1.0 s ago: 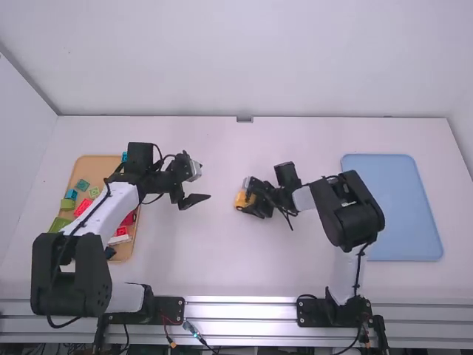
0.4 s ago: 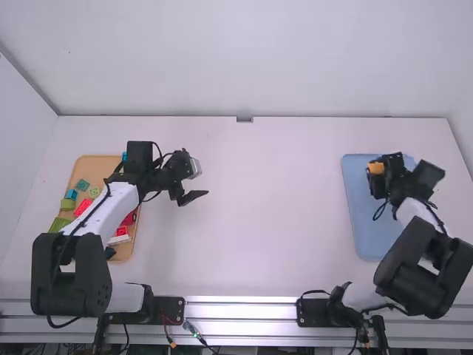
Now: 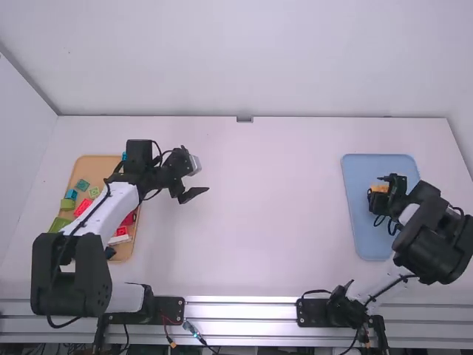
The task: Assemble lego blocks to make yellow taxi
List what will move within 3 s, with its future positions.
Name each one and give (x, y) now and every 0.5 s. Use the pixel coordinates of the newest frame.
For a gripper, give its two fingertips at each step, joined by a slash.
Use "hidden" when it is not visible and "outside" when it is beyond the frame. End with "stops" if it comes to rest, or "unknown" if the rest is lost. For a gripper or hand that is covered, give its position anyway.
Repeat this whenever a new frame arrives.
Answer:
robot's left gripper: (198, 160)/(208, 188) (183, 153)/(206, 169) (165, 135)/(195, 150) (141, 159)/(166, 162) (148, 192)/(160, 193) (157, 212)/(159, 212) (153, 205)/(153, 205)
robot's right gripper: (371, 195)/(388, 196) (357, 193)/(385, 197) (351, 149)/(386, 145) (335, 156)/(361, 154) (331, 188)/(344, 188) (331, 212)/(333, 212) (336, 207)/(336, 207)

